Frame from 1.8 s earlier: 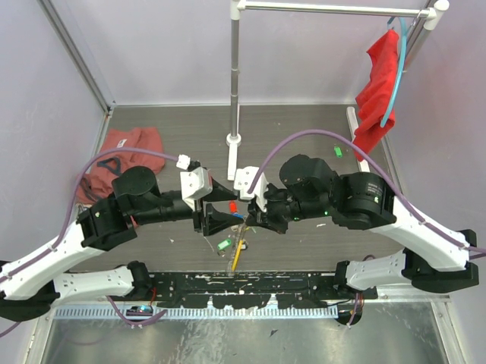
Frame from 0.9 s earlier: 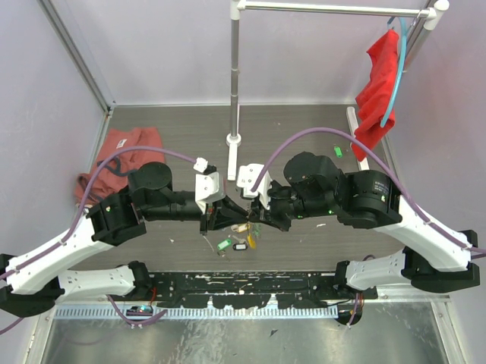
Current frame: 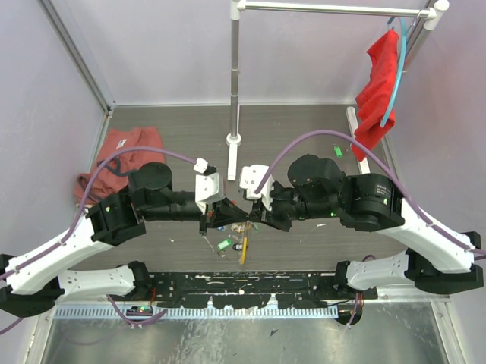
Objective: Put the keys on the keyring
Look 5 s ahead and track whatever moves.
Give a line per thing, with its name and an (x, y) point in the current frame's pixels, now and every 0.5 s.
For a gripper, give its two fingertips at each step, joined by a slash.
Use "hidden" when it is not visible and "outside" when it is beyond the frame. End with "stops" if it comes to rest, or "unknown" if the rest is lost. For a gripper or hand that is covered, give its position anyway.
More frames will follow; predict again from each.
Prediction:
large metal keyring with yellow sleeve: (245, 242) (239, 230) (235, 218) (235, 211) (238, 210) (236, 209) (238, 209) (240, 210) (241, 210) (242, 210) (245, 214)
key with green tag: (254, 227) (246, 214) (240, 203) (240, 196) (242, 196) (242, 195) (242, 196) (243, 198) (243, 197) (244, 195) (250, 202)
robot's left gripper: (248, 217)/(248, 217) (237, 203)/(237, 203) (232, 192)/(232, 192) (232, 187)/(232, 187) (235, 187)/(235, 187) (235, 187)/(235, 187) (235, 187)/(235, 187) (236, 187)/(236, 187) (237, 187)/(237, 187) (238, 186)/(238, 186) (245, 192)/(245, 192)
robot's right gripper: (250, 217)/(251, 215) (249, 191)/(256, 179) (245, 176)/(249, 171) (246, 181)/(248, 176) (243, 185)/(245, 181) (243, 186)/(244, 185) (243, 186)/(244, 186) (244, 189)/(244, 189) (242, 189)/(243, 189) (253, 187)/(255, 182) (257, 195)/(257, 186)

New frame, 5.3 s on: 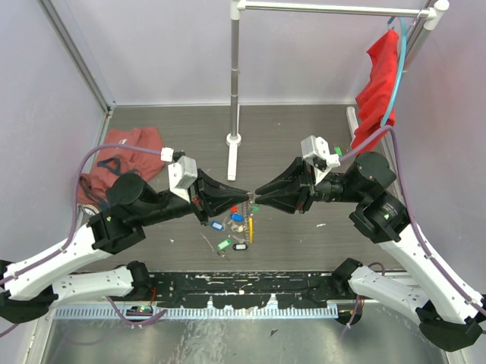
large metal keyring with yellow sleeve: (248, 218) (251, 218) (251, 220) (254, 216) (249, 228) (245, 235) (245, 234) (248, 233) (242, 230) (237, 227) (238, 222)
key with green tag: (254, 206) (254, 205) (257, 210) (260, 204) (255, 215) (251, 222) (251, 223) (254, 224) (248, 220) (243, 216) (242, 212)
robot's left gripper: (249, 194)/(249, 194) (250, 195)/(250, 195) (251, 196)/(251, 196) (243, 190)/(246, 203) (237, 189)/(244, 209) (240, 198)/(243, 213) (245, 208)/(246, 213) (247, 211)/(247, 211) (242, 207)/(242, 207) (238, 206)/(238, 206) (235, 199)/(235, 199)
robot's right gripper: (256, 198)/(256, 191) (254, 199)/(254, 193) (252, 197)/(252, 196) (258, 195)/(258, 194) (249, 209)/(249, 209) (248, 211)/(248, 210) (247, 213)/(247, 212) (249, 213)/(249, 212) (246, 207)/(246, 204) (250, 205)/(253, 193) (245, 205)/(251, 195)

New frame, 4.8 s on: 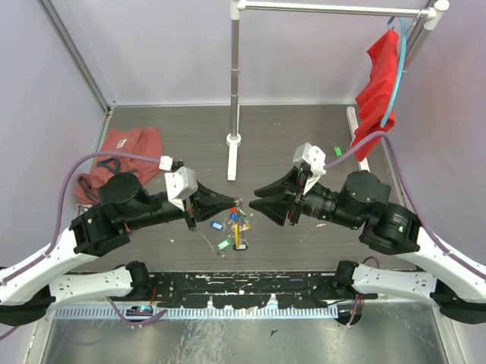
robot's right gripper: (250, 202)/(254, 192) (243, 203)/(249, 192) (236, 207)/(241, 196) (241, 204)/(242, 203) (240, 204)/(241, 203) (235, 210)/(237, 206) (248, 204)/(249, 198) (241, 205)/(242, 200) (243, 206)/(243, 204) stops

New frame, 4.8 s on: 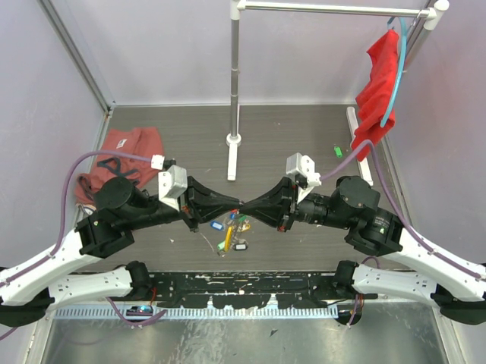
large metal keyring with yellow sleeve: (232, 227) (243, 229) (244, 232) (246, 239) (249, 242) (249, 242) (241, 231) (239, 224) stops
key with green tag: (241, 218) (252, 217) (257, 221) (256, 228) (257, 230) (256, 230) (247, 221) (249, 213) (251, 214) (252, 219) (252, 219)
robot's left gripper: (240, 202)/(240, 202) (232, 193)/(236, 211) (238, 194)/(243, 218) (250, 208)/(251, 218) (252, 216)/(252, 222) (253, 219)/(253, 219) (246, 212)/(246, 212) (244, 203)/(244, 203) (244, 201)/(244, 201) (247, 204)/(247, 204) (246, 201)/(247, 205)
robot's right gripper: (240, 207)/(240, 207) (250, 207)/(250, 206) (255, 214)/(255, 214) (254, 221)/(254, 220) (255, 222)/(255, 222) (254, 222)/(254, 221) (262, 215)/(265, 201) (260, 207)/(264, 196) (251, 208)/(253, 200) (248, 206)/(248, 203) (249, 205)/(249, 204)

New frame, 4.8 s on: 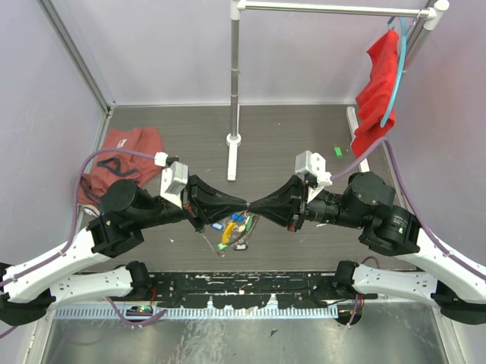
large metal keyring with yellow sleeve: (239, 227) (248, 221) (257, 215) (263, 213) (264, 212) (264, 213) (273, 220) stops
key with green tag: (249, 221) (257, 213) (265, 205) (273, 202) (276, 203) (277, 207) (284, 214) stops
robot's left gripper: (247, 204)/(247, 204) (235, 190)/(240, 206) (224, 182)/(240, 202) (197, 174)/(221, 188) (190, 180)/(215, 193) (194, 186)/(218, 199) (194, 188)/(218, 200) (197, 191)/(221, 202) stops
robot's right gripper: (248, 206)/(248, 205) (257, 200)/(257, 200) (266, 196)/(266, 196) (290, 197)/(291, 197) (276, 193)/(277, 193) (275, 193)/(278, 191) (283, 187)/(292, 183) (290, 206)/(299, 204) (289, 211)/(295, 210) (288, 208)/(292, 207) (288, 210)/(291, 209)

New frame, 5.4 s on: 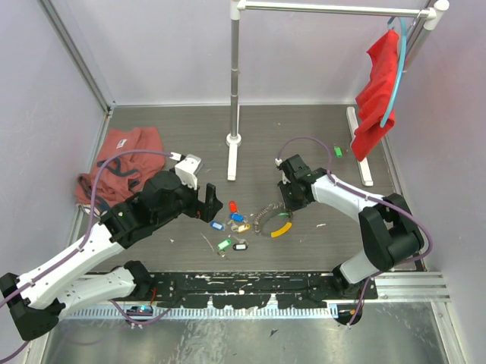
large metal keyring with yellow sleeve: (273, 220) (273, 218) (284, 205) (280, 197) (268, 198) (263, 203) (263, 203) (264, 207) (267, 212) (270, 213) (271, 215)
key with green tag: (284, 214) (284, 211) hidden (275, 191) (270, 194) (260, 201) (260, 201) (260, 204) (262, 208) (265, 211) (268, 213)
robot's left gripper: (198, 192)/(221, 203) (198, 192)/(221, 203) (199, 190)/(223, 200) (207, 186)/(227, 200) (223, 184)/(238, 203) (232, 181)/(240, 199) (248, 177)/(251, 191) (254, 181)/(254, 193) (261, 185)/(260, 196) (259, 191)/(257, 203) (269, 199)/(266, 212)
robot's right gripper: (288, 211)/(292, 210) (290, 211)/(291, 211) (289, 192)/(289, 192) (284, 184)/(284, 183) (275, 187)/(275, 187) (269, 196)/(269, 196) (268, 196)/(268, 196) (270, 198)/(270, 198) (273, 201)/(273, 201) (279, 204)/(279, 204) (278, 205)/(278, 204)

